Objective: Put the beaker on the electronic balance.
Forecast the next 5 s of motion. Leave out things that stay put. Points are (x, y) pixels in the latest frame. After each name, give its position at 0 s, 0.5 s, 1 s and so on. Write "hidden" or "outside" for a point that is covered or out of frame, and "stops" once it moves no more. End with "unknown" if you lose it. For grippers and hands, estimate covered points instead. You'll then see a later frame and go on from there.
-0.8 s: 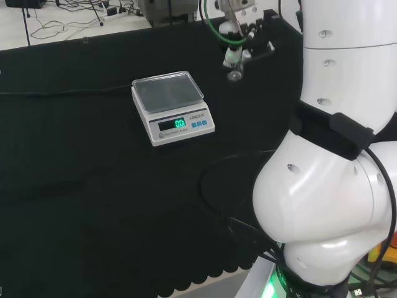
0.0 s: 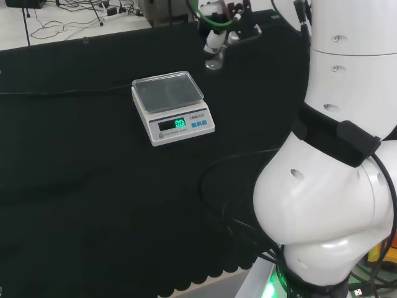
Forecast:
small glass beaker: (216, 55) (195, 68) (176, 80) (168, 83) (168, 82) (172, 81) (174, 81) (176, 82) (175, 82) (177, 81) (178, 79)
robot's hand: (205, 51) (180, 65) (164, 79) (157, 80) (157, 78) (161, 77) (163, 80) (162, 76) (162, 78) (162, 80) (155, 75)

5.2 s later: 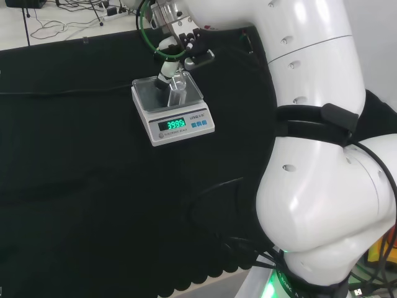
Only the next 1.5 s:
robot's hand: (156, 72) (160, 66) (163, 51) (177, 26)

